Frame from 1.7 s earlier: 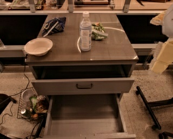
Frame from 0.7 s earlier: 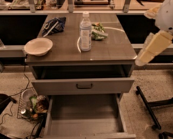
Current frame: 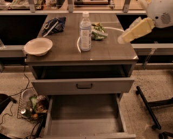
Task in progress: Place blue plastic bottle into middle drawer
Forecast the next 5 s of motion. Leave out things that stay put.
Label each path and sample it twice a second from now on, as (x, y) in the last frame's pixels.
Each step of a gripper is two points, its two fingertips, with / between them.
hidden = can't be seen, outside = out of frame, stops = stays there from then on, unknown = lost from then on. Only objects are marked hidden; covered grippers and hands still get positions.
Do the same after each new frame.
robot gripper with yellow fingers: (120, 41)/(138, 0) (108, 34)/(128, 0) (96, 27)/(118, 0) (93, 32)/(115, 5) (89, 35)/(110, 13) (87, 36)/(106, 16) (86, 37)/(103, 17) (84, 39)/(100, 20) (81, 43)/(97, 24) (77, 38)/(89, 27) (77, 36)/(82, 28)

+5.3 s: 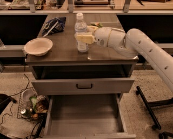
clear blue plastic bottle: (81, 34) (80, 34) (82, 29) (89, 32) (104, 49) (118, 70) (126, 90) (122, 99) (119, 99) (107, 107) (98, 110)
robot gripper with yellow fingers: (75, 36)/(80, 29) (74, 36)/(79, 27) (76, 32)/(81, 23) (82, 36)/(88, 25) (96, 54)/(103, 41) (111, 75)/(118, 61) (119, 95)/(127, 82) (117, 103)/(124, 90) (113, 103)/(120, 91) (101, 110)/(108, 98) (93, 114)/(99, 102)

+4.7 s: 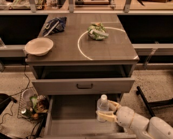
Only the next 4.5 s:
clear blue plastic bottle: (103, 109) (96, 111) (90, 113) (85, 113) (82, 111) (80, 110) (76, 111) (71, 114) (68, 115) (68, 115)
robot gripper with yellow fingers: (97, 112)/(104, 101) (91, 115)/(97, 103) (85, 117)/(90, 105) (81, 118)/(84, 106) (78, 116)/(81, 105) (76, 114)/(78, 103) (72, 116)/(75, 104) (68, 118)/(70, 107) (65, 119)/(67, 108) (64, 120)/(67, 109)

